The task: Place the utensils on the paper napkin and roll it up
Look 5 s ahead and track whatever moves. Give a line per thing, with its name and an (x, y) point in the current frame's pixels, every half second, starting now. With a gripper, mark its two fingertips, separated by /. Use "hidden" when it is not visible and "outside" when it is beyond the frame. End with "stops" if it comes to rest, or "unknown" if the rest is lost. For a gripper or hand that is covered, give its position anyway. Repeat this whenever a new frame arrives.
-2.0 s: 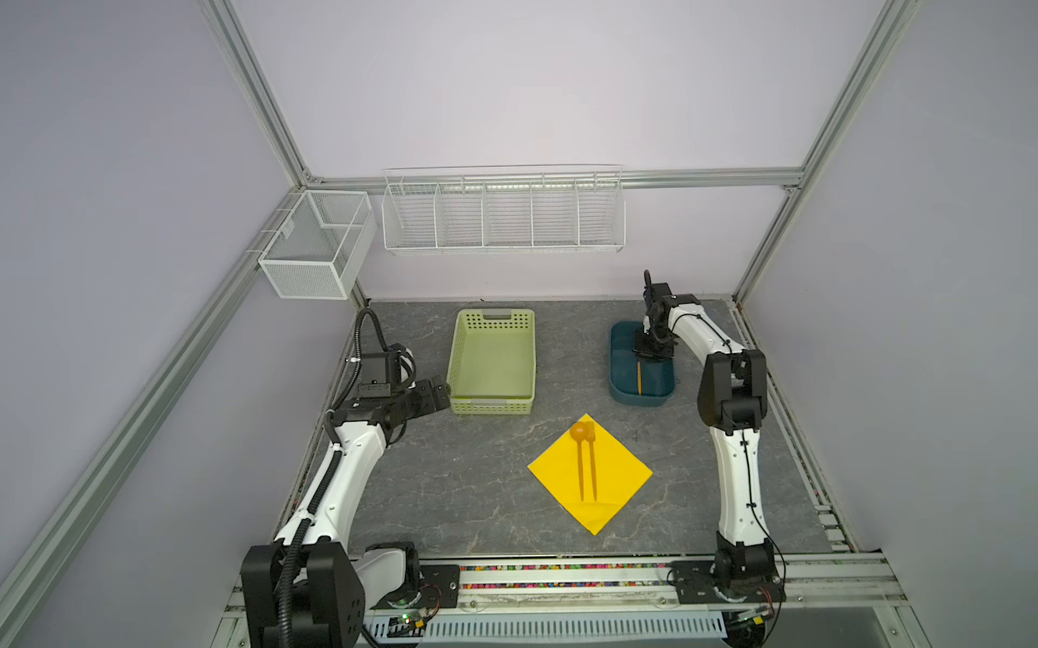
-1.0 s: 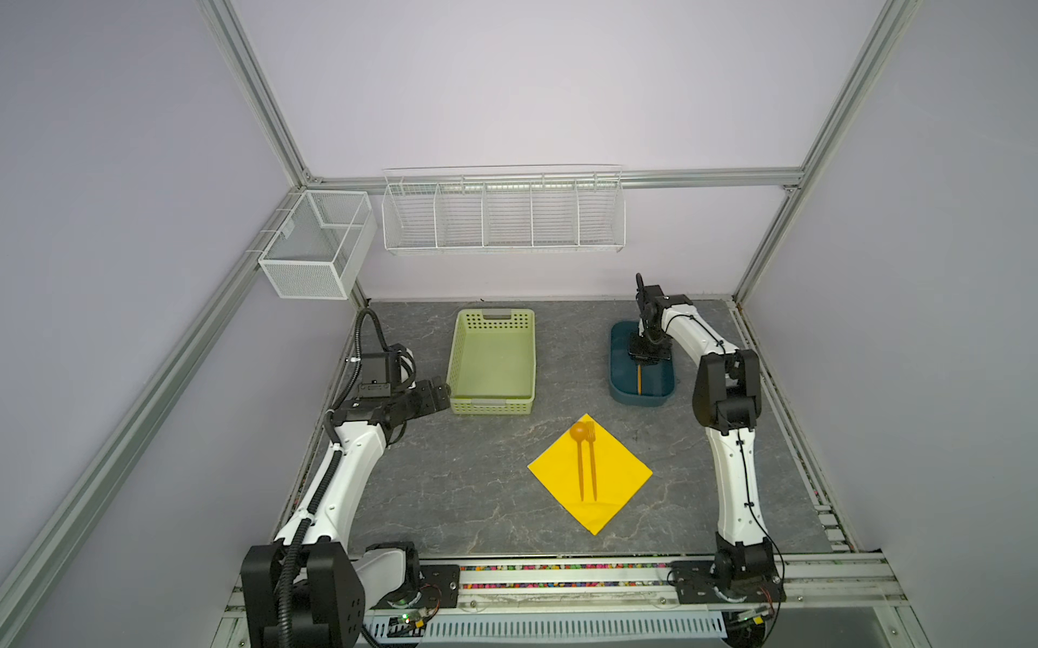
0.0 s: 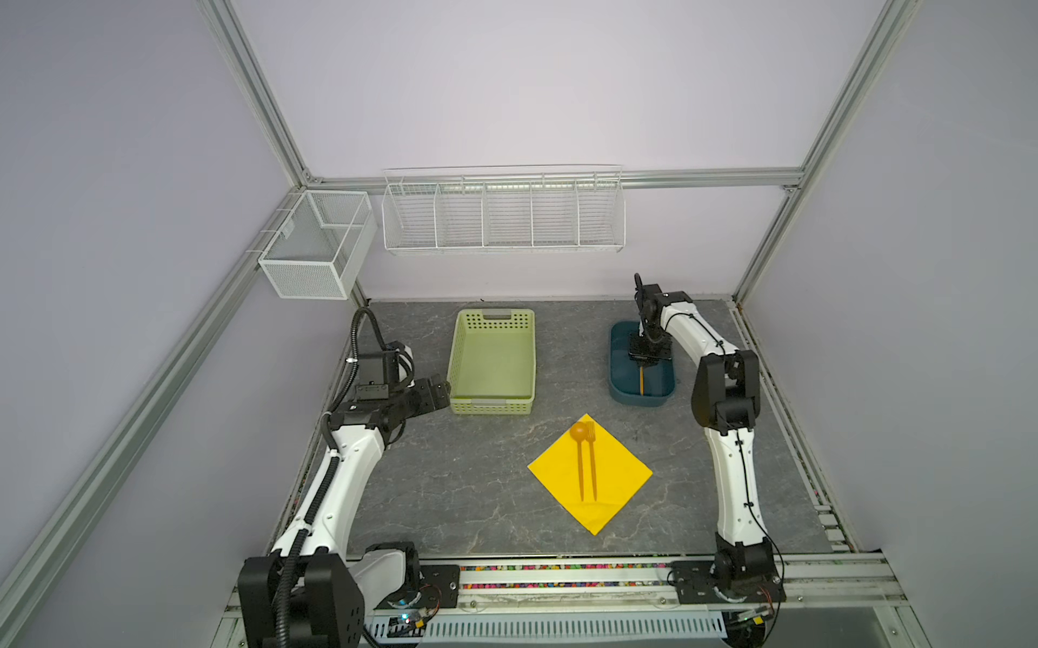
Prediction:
orange plastic knife: (642, 366) (644, 369) (641, 403) (621, 436) (610, 454) (606, 458) stops
right gripper: (637, 360)/(646, 360) (640, 356)/(648, 356) (637, 388)/(645, 388) (616, 424)/(624, 424) (605, 444)/(613, 444) (601, 450)/(609, 450) stops

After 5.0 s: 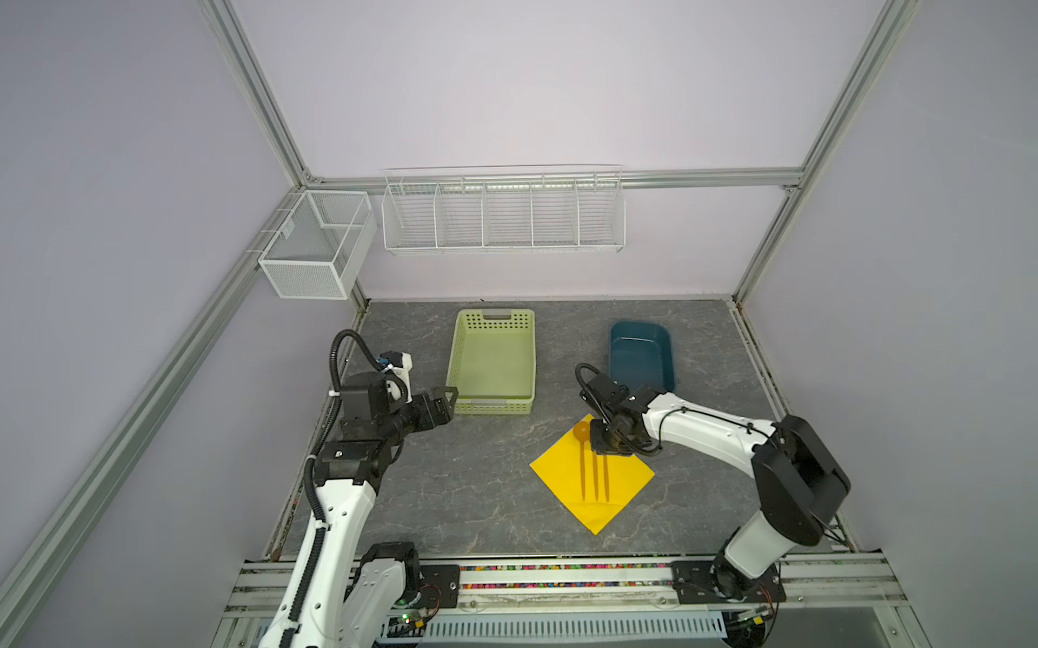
left gripper: (457, 389)/(454, 418) (483, 397)/(475, 426) (514, 419)/(508, 446) (540, 438)/(534, 462) (545, 443)/(538, 464) (551, 447)/(541, 467) (554, 451)/(543, 469) (551, 455)/(543, 471) (551, 472)/(543, 487) (568, 484)/(560, 497) (573, 488)/(565, 500)
right gripper: (599, 454)/(613, 454) (607, 452)/(621, 452) (597, 496)/(609, 500) (589, 531)/(600, 538) (591, 532)/(601, 537) (593, 533)/(603, 537) (595, 530)/(604, 533) (595, 518)/(603, 522) (590, 506)/(598, 509) (587, 497)/(595, 501) (587, 494)/(595, 497)

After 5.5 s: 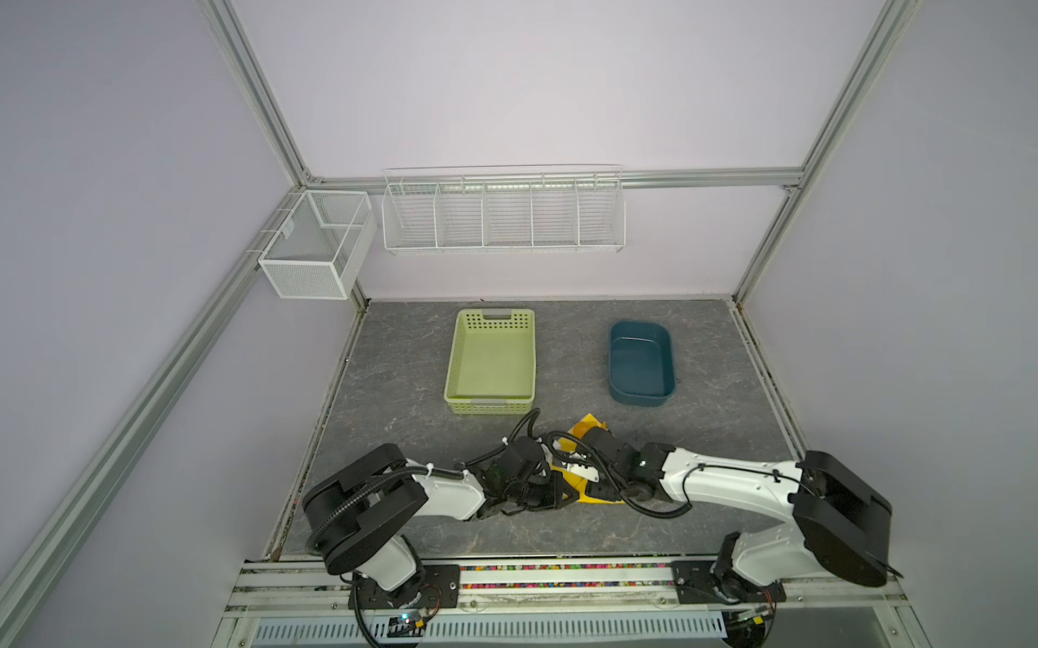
orange plastic knife: (607, 463) (607, 463) (607, 463) (607, 463) (607, 463) (600, 463) (589, 467) stops
left gripper: (579, 492)/(571, 502) (577, 492)/(570, 502) (576, 492)/(569, 502) (576, 492)/(569, 502) (576, 492)/(569, 502) (573, 494)/(566, 504) (562, 500)/(554, 511) stops
right gripper: (587, 491)/(595, 494) (592, 482)/(604, 492) (604, 481)/(619, 498) (613, 490)/(623, 506) (616, 493)/(622, 507) (611, 493)/(616, 505) (600, 498)/(607, 509) stops

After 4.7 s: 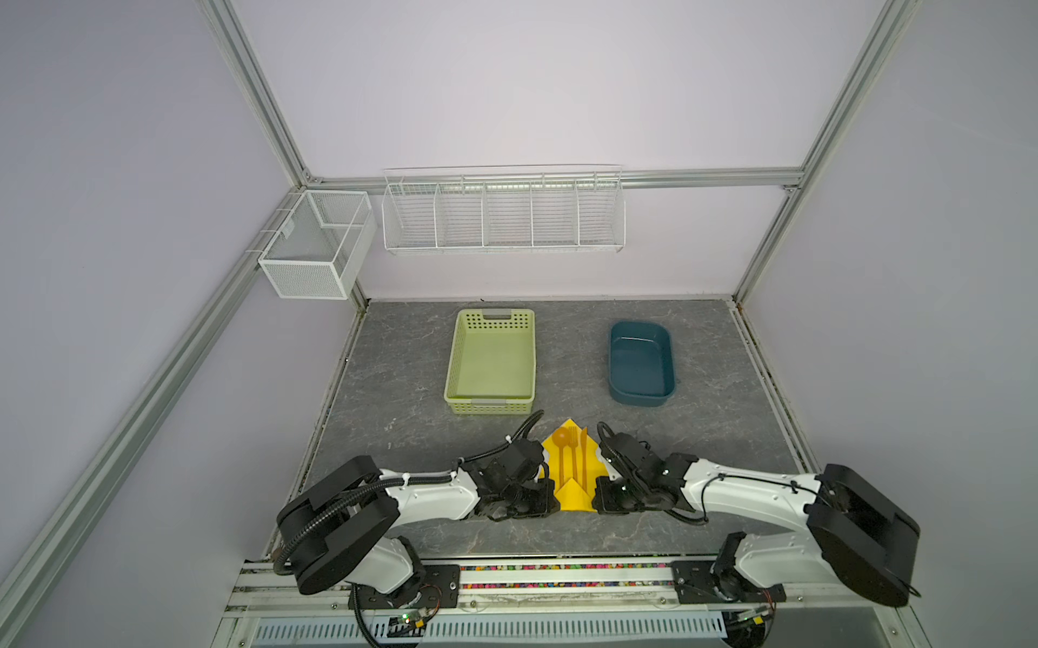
left gripper: (560, 499)/(551, 514) (554, 501)/(548, 513) (559, 494)/(551, 507) (560, 492)/(553, 505) (559, 496)/(551, 508) (557, 499)/(550, 510) (556, 501)/(550, 512) (556, 501)/(550, 512) (556, 500)/(549, 511) (576, 489)/(568, 500) (576, 490)/(568, 502)

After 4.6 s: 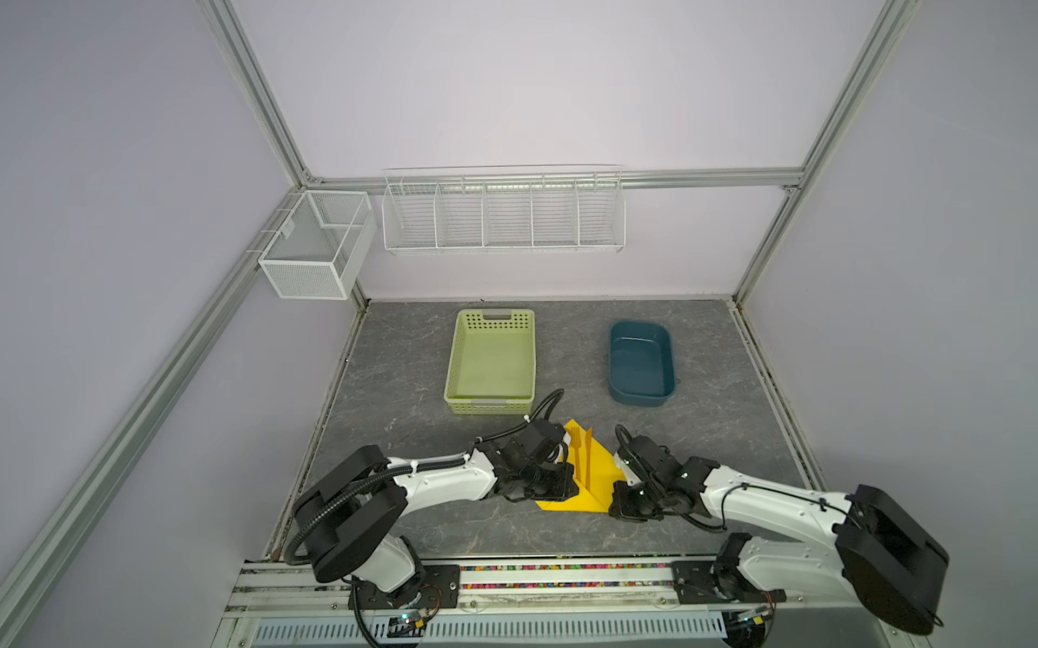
right gripper: (610, 510)/(620, 520) (603, 488)/(616, 497) (585, 456)/(598, 465) (581, 454)/(594, 462) (580, 453)/(593, 462) (592, 449)/(605, 459) (610, 461)/(623, 471) (621, 480)/(635, 490) (601, 472)/(621, 487) (598, 476)/(622, 491) (606, 473)/(623, 484)

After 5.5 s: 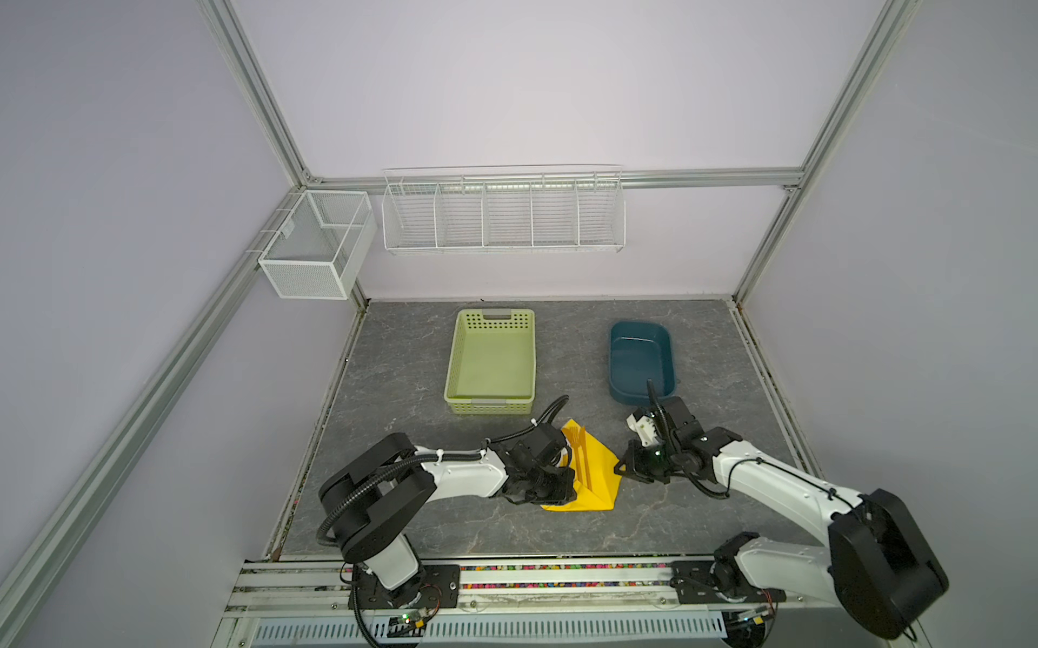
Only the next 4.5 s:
left gripper: (577, 492)/(569, 502) (585, 497)/(577, 506) (592, 501)/(584, 510) (599, 504)/(591, 514) (600, 504)/(592, 514) (597, 503)/(589, 513) (588, 497)/(580, 507) (580, 495)/(572, 505) stops
right gripper: (615, 468)/(623, 476) (611, 470)/(619, 477) (608, 472)/(616, 479) (605, 473)/(613, 480) (605, 473)/(613, 480) (602, 470)/(610, 476) (601, 470)/(609, 476) (600, 470)/(608, 476) (596, 470)/(604, 476) (587, 470)/(596, 476)

